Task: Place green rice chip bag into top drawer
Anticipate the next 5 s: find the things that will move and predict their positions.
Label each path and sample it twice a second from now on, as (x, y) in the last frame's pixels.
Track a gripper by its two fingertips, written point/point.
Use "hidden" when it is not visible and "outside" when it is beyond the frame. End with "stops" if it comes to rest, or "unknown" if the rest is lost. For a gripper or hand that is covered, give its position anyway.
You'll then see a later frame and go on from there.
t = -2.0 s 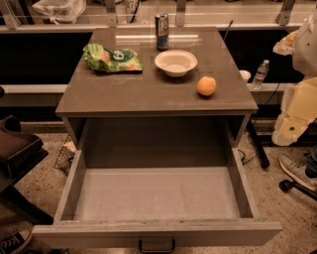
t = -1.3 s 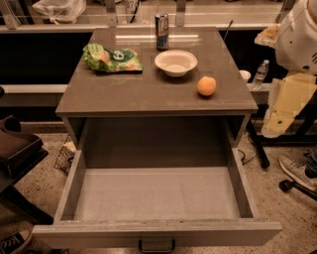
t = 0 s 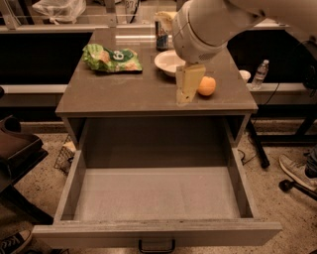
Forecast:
robot gripper with yellow fingers: (182, 103)/(156, 17) (164, 94)/(143, 17) (146, 85)/(129, 17) (130, 77)/(118, 17) (118, 71)/(110, 16) (117, 70)/(110, 15) (111, 70)/(108, 16) (97, 71)/(100, 20) (93, 74)/(98, 27) (91, 73)/(98, 34) (92, 68)/(98, 44)

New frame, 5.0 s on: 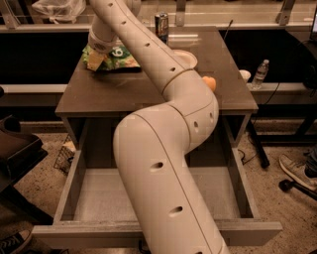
green rice chip bag: (111, 58) (111, 56) (117, 50) (127, 41) (139, 30) (149, 28) (162, 53) (163, 53) (171, 79) (179, 120) (174, 148)
robot gripper with yellow fingers: (92, 68)/(98, 44) (93, 67)/(98, 47) (101, 57)/(105, 40) (112, 42)/(115, 27) (124, 30)/(126, 14) (132, 24)/(135, 8) (144, 49)/(146, 31) (144, 49)/(147, 31) (152, 73)/(155, 56) (159, 111)/(163, 95) (156, 140)/(161, 125)

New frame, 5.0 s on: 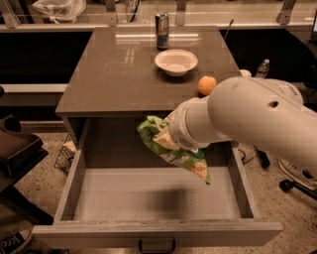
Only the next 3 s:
green rice chip bag: (174, 148) (173, 150) (166, 160) (164, 165) (164, 165) (161, 169) (155, 182)
robot gripper with yellow fingers: (156, 140)/(161, 125) (155, 143)/(160, 129) (148, 155)/(153, 141) (146, 162)/(151, 149) (147, 161)/(151, 148) (144, 167)/(154, 140) (140, 186)/(163, 121)

